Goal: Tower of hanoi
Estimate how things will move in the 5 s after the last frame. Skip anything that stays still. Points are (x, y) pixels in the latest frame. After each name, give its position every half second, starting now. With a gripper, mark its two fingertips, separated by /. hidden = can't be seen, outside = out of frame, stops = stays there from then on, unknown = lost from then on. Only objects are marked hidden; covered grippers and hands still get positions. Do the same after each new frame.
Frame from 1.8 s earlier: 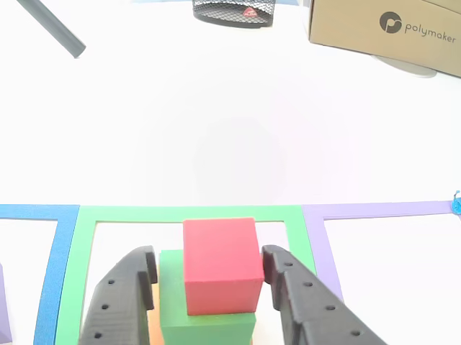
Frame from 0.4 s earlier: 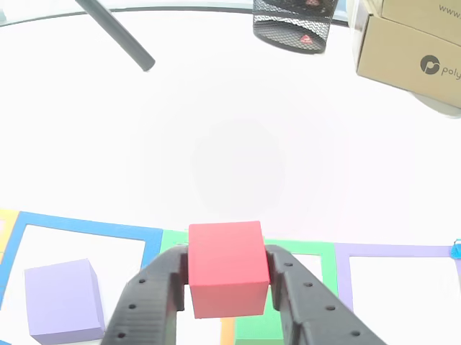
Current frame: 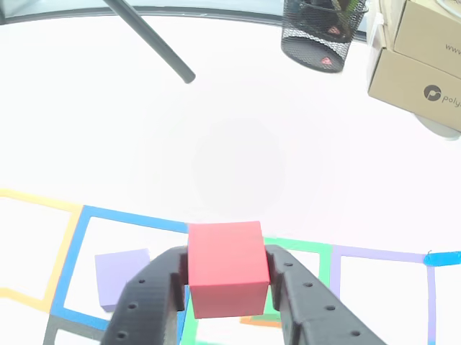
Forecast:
red cube: (228, 270) (229, 270) (229, 270) (229, 270) (229, 269) (228, 268) (223, 264) (217, 296) (210, 328) (157, 279) (103, 230)
green block: (277, 295) (300, 282) (344, 303) hidden hidden hidden hidden hidden hidden hidden hidden
orange block: (272, 301) hidden (334, 305) hidden (457, 341) (458, 339) (459, 336) hidden hidden hidden hidden
black robot gripper: (184, 249)/(269, 248) (184, 249)/(269, 248) (184, 249)/(269, 248) (184, 249)/(269, 248) (184, 249)/(269, 248) (178, 249)/(269, 248) (159, 249)/(268, 248) (194, 251)/(267, 248) (230, 252)/(267, 248) (206, 251)/(267, 248) (181, 249)/(267, 248)

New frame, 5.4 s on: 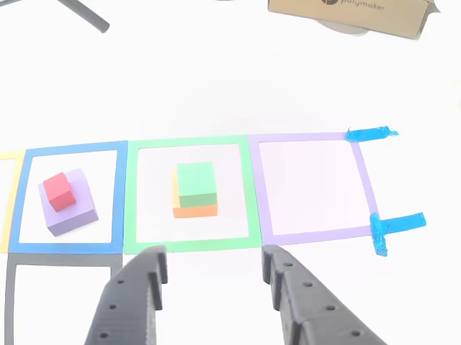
red cube: (60, 191) hidden hidden hidden hidden hidden hidden hidden (2, 291) (3, 264) (9, 252)
green block: (197, 185) (190, 236) (183, 288) (181, 282) (181, 282) (191, 265) (209, 258) (215, 258) stops
orange block: (194, 193) (187, 246) (180, 299) (178, 298) (177, 298) (184, 286) (209, 280) (236, 291) (245, 314) (205, 270) (155, 234)
black robot gripper: (162, 248)/(267, 248) (127, 251)/(267, 248) (92, 253)/(267, 248) (84, 254)/(267, 248) (80, 255)/(267, 248) (99, 252)/(267, 248) (134, 249)/(268, 248) (153, 249)/(272, 248) stops

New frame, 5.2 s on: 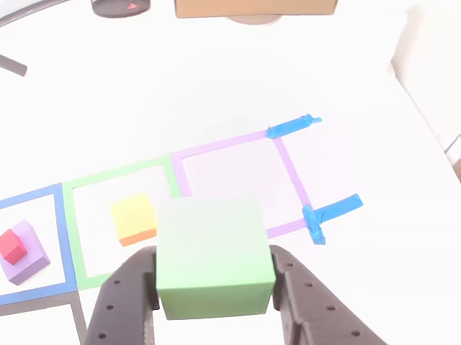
red cube: (12, 247) hidden hidden hidden hidden hidden hidden hidden hidden (123, 148) (200, 91)
green block: (215, 258) (215, 258) (215, 258) (215, 258) (215, 258) (215, 258) (213, 271) (230, 278) (294, 241) (380, 205) (444, 211)
orange block: (135, 219) (64, 270) (13, 310) (2, 329) (3, 324) (2, 325) (3, 323) (38, 303) (146, 249) (278, 175) (357, 155)
black robot gripper: (153, 249)/(272, 248) (153, 249)/(272, 248) (153, 249)/(272, 248) (153, 249)/(272, 248) (153, 249)/(272, 248) (153, 249)/(271, 248) (140, 249)/(269, 248) (163, 251)/(267, 248) (227, 252)/(267, 248) (226, 252)/(267, 248) (208, 250)/(267, 248)

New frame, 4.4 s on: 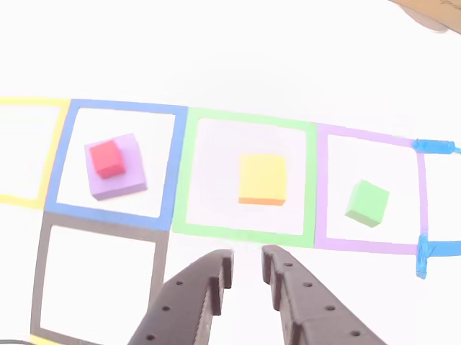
red cube: (107, 159) (184, 103) (201, 158) (195, 198) (187, 227) (186, 255) (208, 269) (215, 259) (228, 259) stops
green block: (367, 203) (432, 209) hidden hidden hidden hidden hidden hidden hidden hidden (408, 210)
orange block: (262, 179) (341, 159) (391, 236) (416, 278) (437, 306) (455, 330) (458, 337) (459, 336) hidden hidden (298, 174)
black robot gripper: (230, 252)/(267, 248) (212, 250)/(267, 248) (115, 252)/(267, 248) (72, 257)/(267, 248) (48, 262)/(267, 248) (33, 265)/(267, 248) (70, 257)/(267, 248) (150, 249)/(267, 248) (183, 249)/(271, 248) stops

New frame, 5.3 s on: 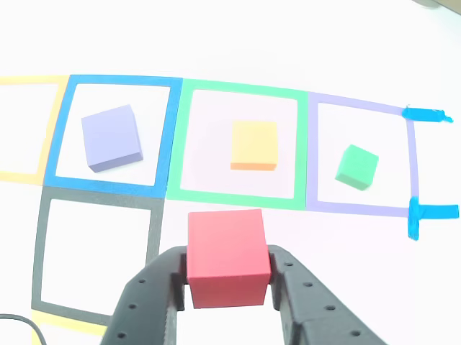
red cube: (228, 259) (228, 259) (228, 259) (228, 259) (228, 259) (227, 265) (225, 276) (222, 287) (226, 221) (292, 159) (333, 185)
green block: (357, 167) (292, 170) (258, 212) (246, 238) (233, 264) (228, 282) (227, 293) (226, 305) (230, 233) (290, 168) (326, 196)
orange block: (254, 145) (189, 170) (97, 239) (61, 266) (25, 294) (10, 310) (10, 318) (10, 325) (67, 262) (176, 171) (193, 194)
black robot gripper: (183, 249)/(271, 248) (183, 249)/(271, 248) (183, 249)/(271, 248) (183, 249)/(271, 248) (183, 249)/(271, 248) (170, 249)/(270, 248) (149, 249)/(268, 248) (128, 249)/(267, 248) (203, 251)/(267, 248) (228, 252)/(267, 248) (147, 258)/(267, 248)

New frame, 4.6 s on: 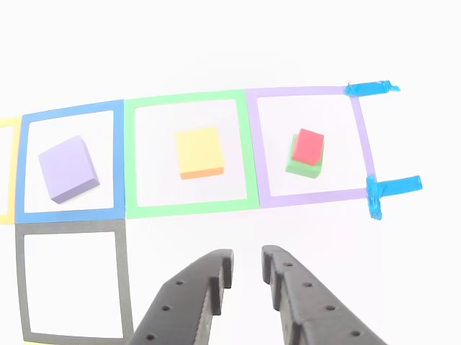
red cube: (308, 147) (339, 195) (370, 242) (393, 244) (431, 242) (455, 233) (457, 233) (453, 242) (426, 243) (393, 199) (402, 211)
green block: (305, 156) (332, 206) (358, 257) (378, 266) (412, 271) (437, 264) (445, 262) (442, 265) (405, 258) (381, 207) (391, 218)
orange block: (200, 152) (191, 204) (182, 257) (158, 272) (162, 277) (178, 267) (187, 264) (202, 264) stops
black robot gripper: (230, 252)/(267, 248) (126, 260)/(267, 248) (22, 267)/(267, 248) (15, 270)/(267, 248) (11, 271)/(267, 248) (43, 262)/(267, 248) (90, 253)/(267, 248) (125, 249)/(271, 248) stops

